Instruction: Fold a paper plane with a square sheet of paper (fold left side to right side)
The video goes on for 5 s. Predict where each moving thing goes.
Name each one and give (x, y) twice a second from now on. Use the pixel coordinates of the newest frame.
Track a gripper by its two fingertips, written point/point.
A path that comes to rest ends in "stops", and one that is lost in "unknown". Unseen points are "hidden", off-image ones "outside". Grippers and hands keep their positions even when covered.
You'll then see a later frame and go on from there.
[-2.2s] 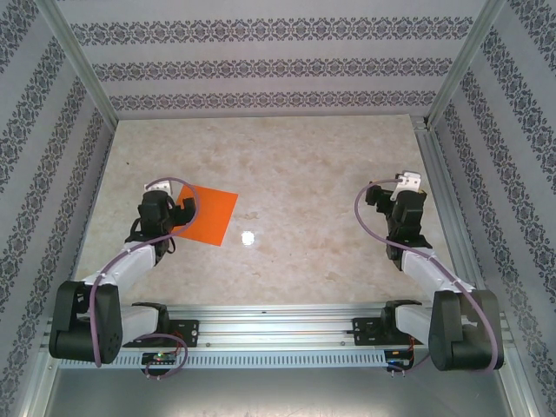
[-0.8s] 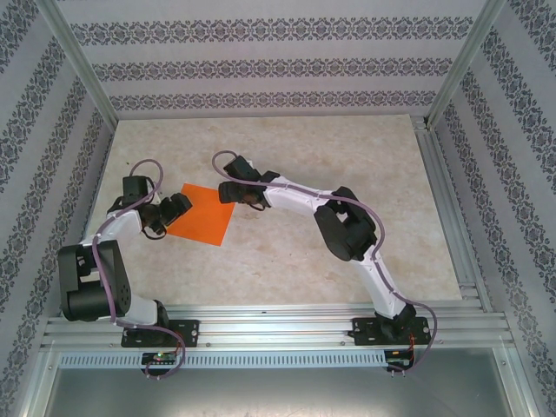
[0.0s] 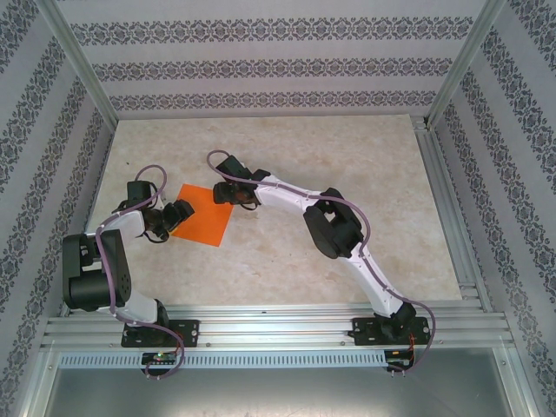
orange paper sheet: (201, 215) (198, 216) (198, 215) (199, 215) (197, 214) (218, 195) (281, 165) (284, 170) (288, 175) (281, 185) (266, 199)
robot's left gripper: (178, 227)/(192, 214) (178, 228)/(192, 215) (178, 228)/(192, 215) (178, 228)/(192, 214) (180, 226)/(193, 213) (170, 197)/(186, 185) (181, 178)/(194, 169) (242, 174)/(249, 176) (259, 181)/(259, 181) (256, 199)/(256, 199) (242, 201)/(242, 201)
robot's right gripper: (219, 197)/(236, 197) (213, 200)/(226, 200) (216, 196)/(235, 194) (213, 201)/(232, 199) (207, 209)/(216, 208) (225, 195)/(227, 195) (293, 166)/(294, 166) (303, 173)/(303, 172) (303, 177)/(304, 176) (345, 188)/(368, 200) (323, 186)/(344, 204)

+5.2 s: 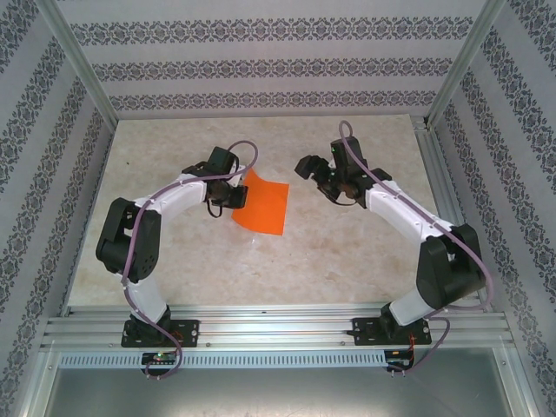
robot's left gripper: (242, 203)/(242, 203) (245, 200)/(245, 200) (248, 200)/(248, 200) (245, 199)/(253, 203) (220, 185)/(237, 185) (238, 208)/(256, 208) (244, 211)/(263, 212) (245, 213)/(263, 214) stops
robot's right gripper: (299, 171)/(317, 187) (267, 159)/(278, 173) (256, 163)/(264, 173) (262, 173)/(262, 173) (265, 176)/(265, 176) (271, 182)/(271, 182) (274, 185)/(274, 185) (275, 189)/(275, 189) stops

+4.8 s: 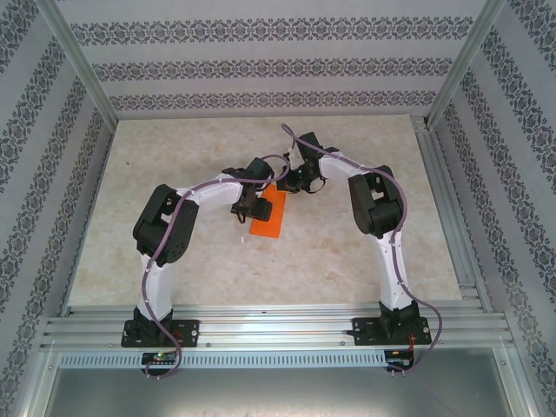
robot's right gripper: (277, 190)/(278, 190) (277, 189)/(279, 190) (287, 179)/(295, 182) (286, 190)/(293, 192) (290, 193)/(297, 196) (294, 196)/(301, 199) (293, 197)/(299, 200) (287, 197)/(294, 200) (281, 194)/(286, 197) (273, 199)/(274, 199) (275, 202)/(276, 202)

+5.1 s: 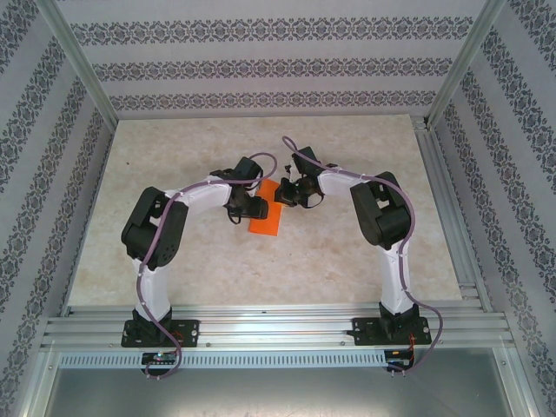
robot's left gripper: (247, 215)/(262, 216) (258, 195)/(265, 194) (261, 205)/(267, 203) (256, 213)/(262, 211) (256, 213)/(261, 212) (256, 213)/(261, 212) (256, 214)/(262, 213) (254, 217)/(262, 216) stops
robot's right gripper: (275, 202)/(276, 203) (275, 202)/(276, 203) (275, 202)/(276, 203) (275, 202)/(276, 203) (273, 197)/(274, 197) (259, 187)/(259, 188) (262, 191)/(262, 191) (260, 194)/(261, 194) (261, 191)/(262, 192) (270, 200)/(270, 200) (272, 204)/(272, 204)

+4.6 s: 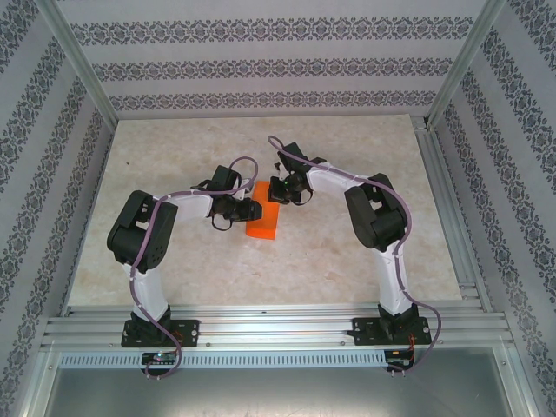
robot's left gripper: (254, 218)/(261, 217) (254, 218)/(262, 217) (252, 226)/(261, 225) (254, 232)/(263, 232) (248, 238)/(257, 236) (253, 218)/(259, 216) (253, 222)/(259, 220) (253, 222)/(259, 220) (253, 222)/(259, 220) (253, 222)/(260, 220) (255, 218)/(262, 215)
robot's right gripper: (270, 201)/(270, 201) (272, 203)/(272, 203) (269, 207)/(269, 207) (268, 209)/(268, 209) (268, 208)/(268, 208) (269, 208)/(269, 208) (269, 207)/(269, 207) (271, 219)/(271, 219) (270, 236)/(270, 237) stops

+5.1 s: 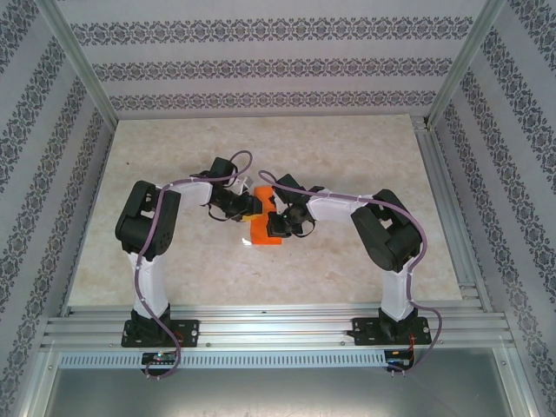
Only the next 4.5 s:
robot's left gripper: (255, 217)/(262, 214) (257, 208)/(264, 204) (247, 178)/(254, 174) (256, 196)/(261, 194) (266, 201)/(270, 199) (261, 188)/(266, 187) (261, 186)/(266, 184) (256, 184)/(260, 183) (265, 205)/(269, 204) (269, 197)/(273, 197)

